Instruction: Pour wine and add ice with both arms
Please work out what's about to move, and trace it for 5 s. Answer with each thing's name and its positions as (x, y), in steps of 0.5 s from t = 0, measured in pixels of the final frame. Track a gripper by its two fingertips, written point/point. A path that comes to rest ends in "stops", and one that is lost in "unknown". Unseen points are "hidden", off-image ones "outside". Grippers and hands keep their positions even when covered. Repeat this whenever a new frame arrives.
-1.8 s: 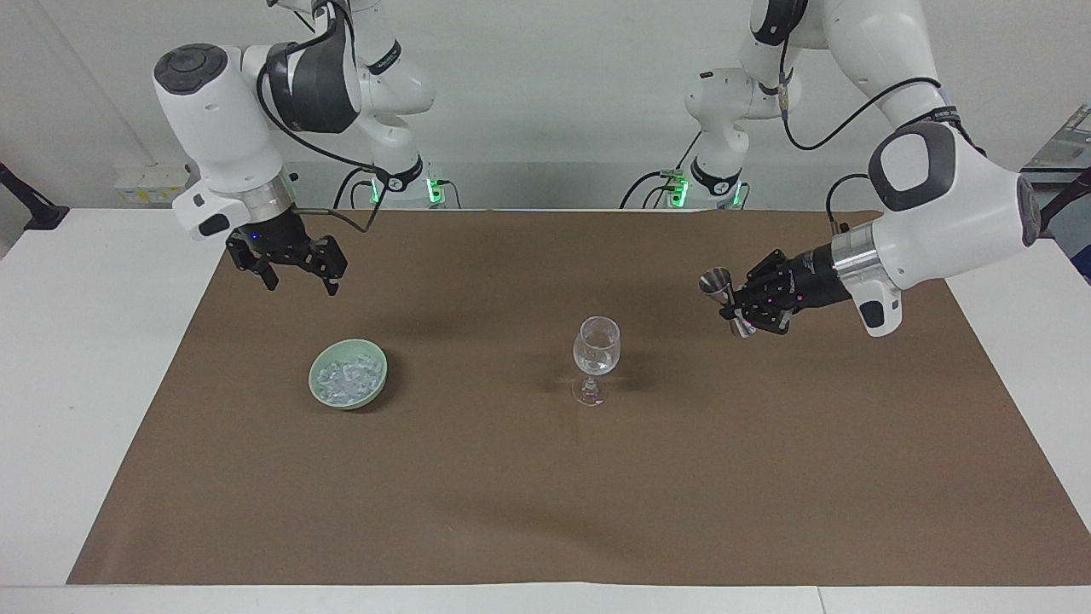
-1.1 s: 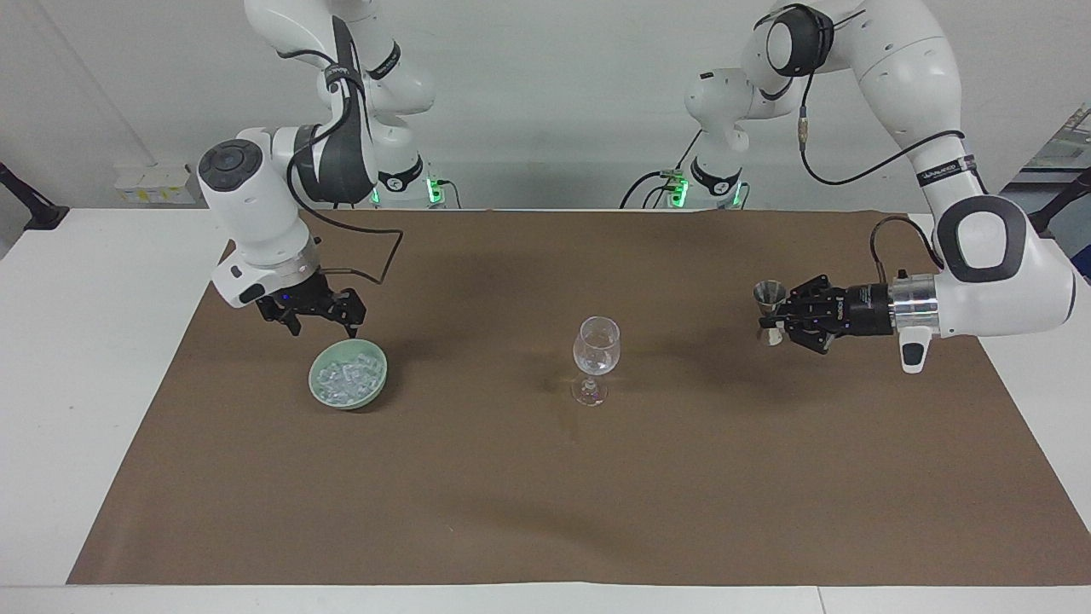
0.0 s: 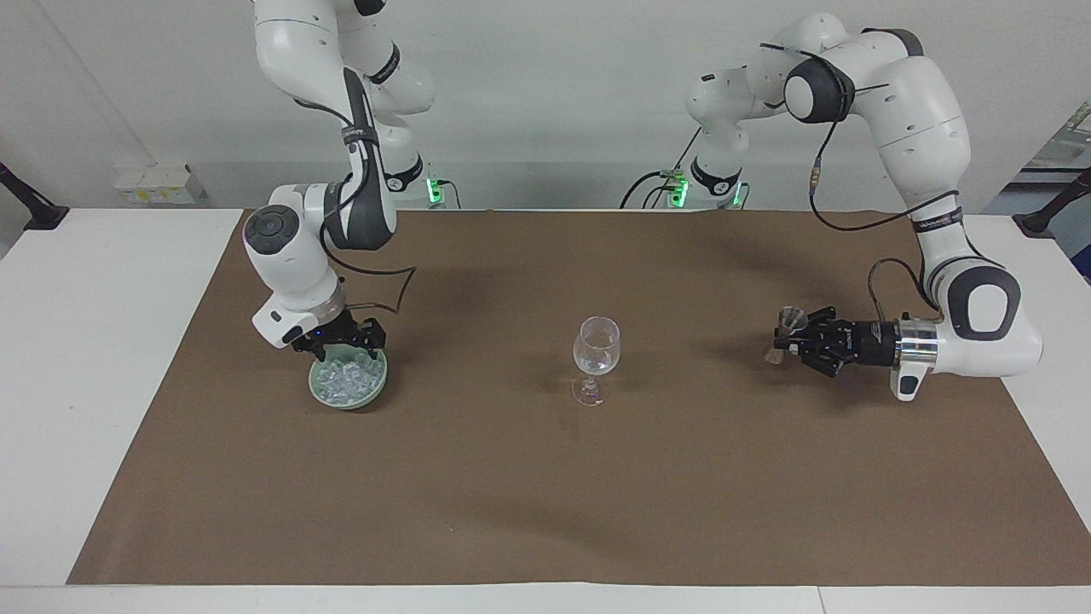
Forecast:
clear ice cube: (353, 367) (353, 367) (353, 367) (353, 367) (353, 367) (353, 367) (353, 367) (354, 368) (355, 369) (349, 368) (337, 349)
robot's left gripper: (776, 343)/(776, 334) (775, 350)/(775, 341) (777, 353)/(776, 344) (775, 354)/(774, 345) (774, 354)/(773, 345) (773, 356)/(772, 346) (780, 368)/(778, 335) (793, 372)/(788, 333) (814, 365)/(812, 327) (854, 346)/(855, 313) (878, 333)/(883, 304)
robot's right gripper: (325, 357)/(373, 355) (326, 358)/(374, 355) (333, 359)/(369, 357) (340, 361)/(362, 360) (350, 362)/(350, 362) (340, 363)/(363, 362) (336, 369)/(364, 366) (338, 369)/(363, 367) (351, 369)/(364, 368) (347, 371)/(360, 370) (328, 347)/(342, 346)

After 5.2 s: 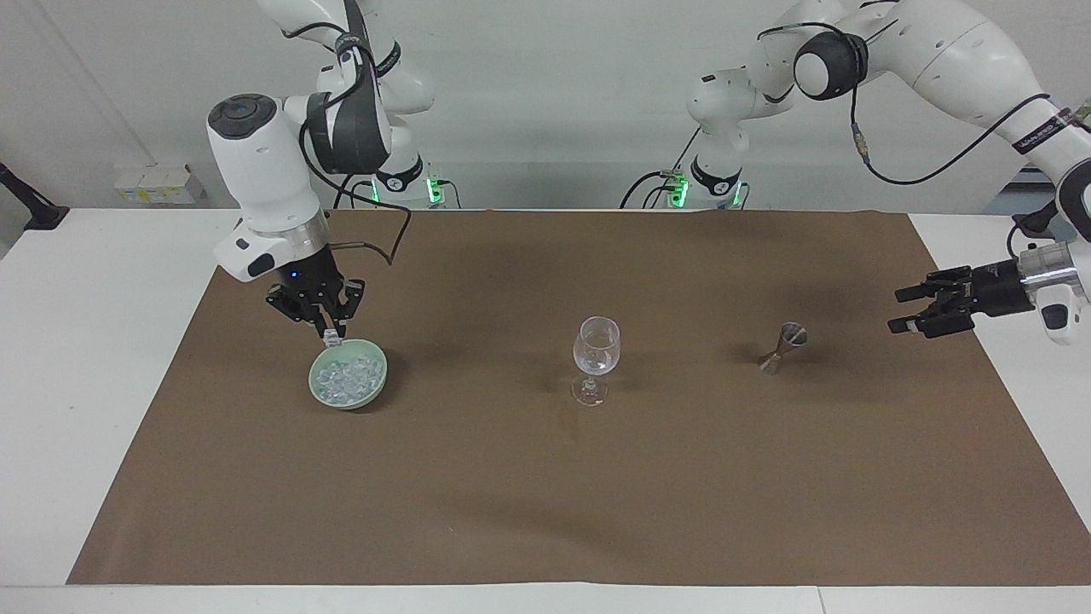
clear ice cube: (331, 338) (319, 294) (374, 281) (468, 278) (527, 288) (566, 301) (593, 317) (604, 326) stops
robot's left gripper: (891, 327)/(897, 298) (891, 311)/(908, 285) (884, 284)/(916, 264) (873, 270)/(926, 260) (873, 268)/(928, 261) (876, 270)/(932, 263) (882, 271)/(938, 264) (878, 271)/(935, 265) (860, 271)/(918, 266) (853, 267)/(912, 263) (853, 243)/(913, 242)
robot's right gripper: (326, 334)/(341, 333) (315, 289)/(330, 288) (369, 274)/(385, 274) (461, 273)/(476, 273) (526, 284)/(540, 286) (562, 294)/(576, 295) (588, 314)/(602, 314) (600, 326)/(613, 326) stops

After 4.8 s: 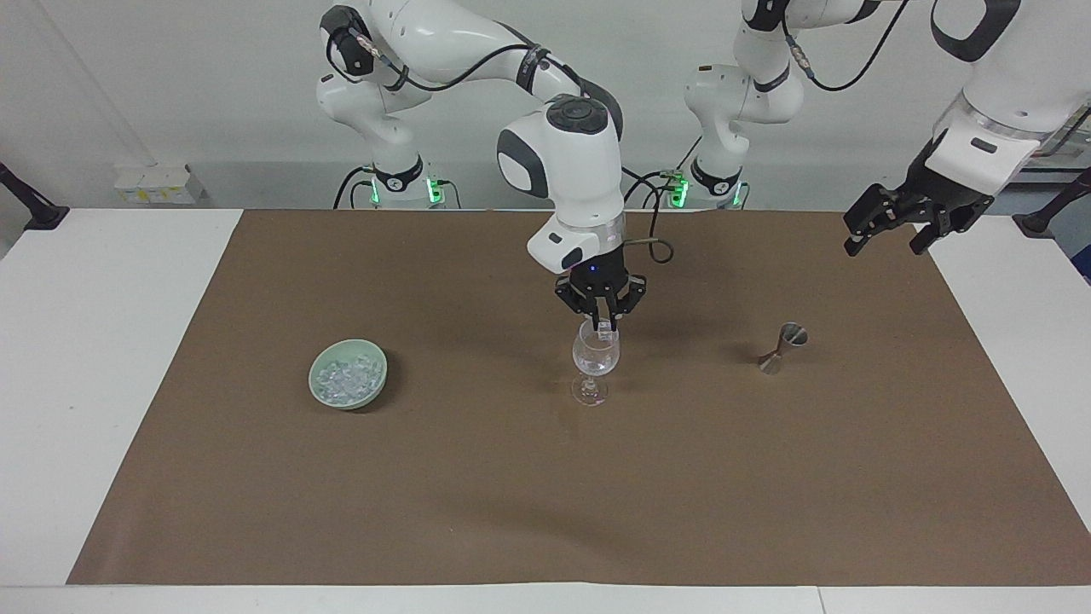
clear ice cube: (605, 329) (605, 329) (599, 357) stops
robot's left gripper: (853, 251)/(913, 249) (845, 241)/(905, 241) (839, 231)/(899, 233) (837, 227)/(897, 230) (838, 229)/(899, 232) (837, 230)/(898, 232) (830, 228)/(889, 232) (820, 233)/(878, 238) (811, 235)/(869, 241) (805, 245)/(863, 251) (809, 248)/(867, 253)
robot's right gripper: (598, 327)/(612, 328) (598, 327)/(612, 328) (594, 327)/(614, 328) (594, 326)/(614, 327) (592, 322)/(613, 323) (543, 298)/(597, 301) (456, 274)/(515, 280) (375, 238)/(434, 248) (332, 237)/(391, 246) (285, 208)/(348, 217) (282, 204)/(343, 210)

